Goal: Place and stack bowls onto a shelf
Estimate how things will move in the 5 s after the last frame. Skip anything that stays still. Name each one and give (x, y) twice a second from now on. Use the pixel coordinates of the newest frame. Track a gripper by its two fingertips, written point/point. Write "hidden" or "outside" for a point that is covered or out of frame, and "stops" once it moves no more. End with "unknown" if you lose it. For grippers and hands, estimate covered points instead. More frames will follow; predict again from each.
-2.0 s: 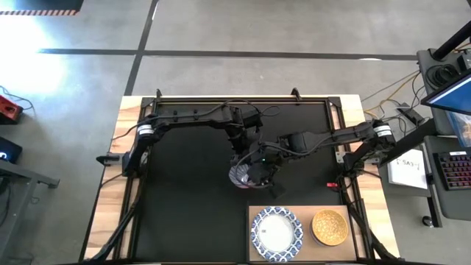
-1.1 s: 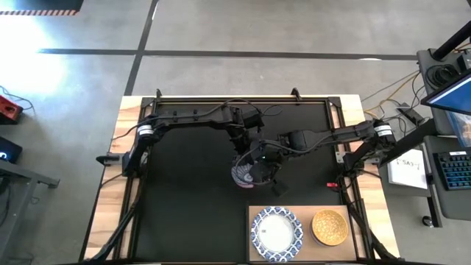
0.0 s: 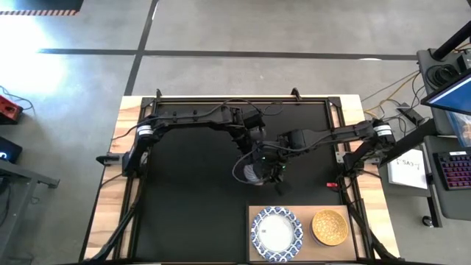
blue striped bowl: (257, 172) (271, 171) (287, 173) (303, 187) (318, 207) (327, 220) (329, 222) (330, 224) stops
left gripper: (249, 161)/(253, 155) (249, 155)/(255, 150) (246, 149)/(253, 145) (243, 146)/(249, 142) (239, 143)/(246, 139) (240, 138)/(247, 133) (242, 137)/(248, 132) (243, 137)/(249, 132) (242, 136)/(248, 131) (242, 136)/(249, 130) (247, 140)/(254, 134)
right gripper: (261, 177)/(260, 172) (275, 176)/(274, 171) (290, 178)/(289, 174) (304, 195)/(304, 190) (316, 217)/(317, 212) (322, 233)/(324, 228) (324, 236)/(327, 231) (326, 242)/(330, 232) (321, 222)/(322, 212) (321, 193)/(319, 184) (323, 183)/(321, 175)

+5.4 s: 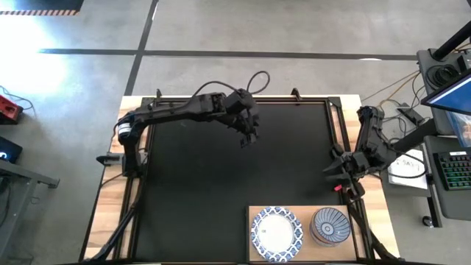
left gripper: (252, 144)/(258, 137) (255, 158)/(260, 150) (256, 163)/(261, 154) (257, 163)/(262, 153) (256, 163)/(261, 154) (254, 166)/(259, 156) (252, 167)/(257, 158) (235, 158)/(238, 146) (210, 148)/(210, 135) (204, 144)/(202, 132) (198, 139)/(194, 129)
right gripper: (325, 178)/(322, 171) (320, 182)/(317, 174) (312, 175)/(310, 167) (303, 160)/(302, 154) (298, 147)/(298, 143) (299, 141)/(300, 136) stops

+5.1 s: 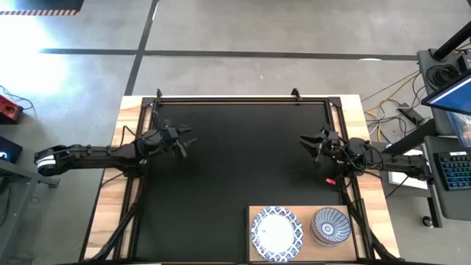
left gripper: (197, 138)/(193, 129) (195, 139)/(191, 128) (193, 139)/(189, 127) (191, 138)/(186, 126) (187, 134)/(181, 123) (183, 130)/(176, 120) stops

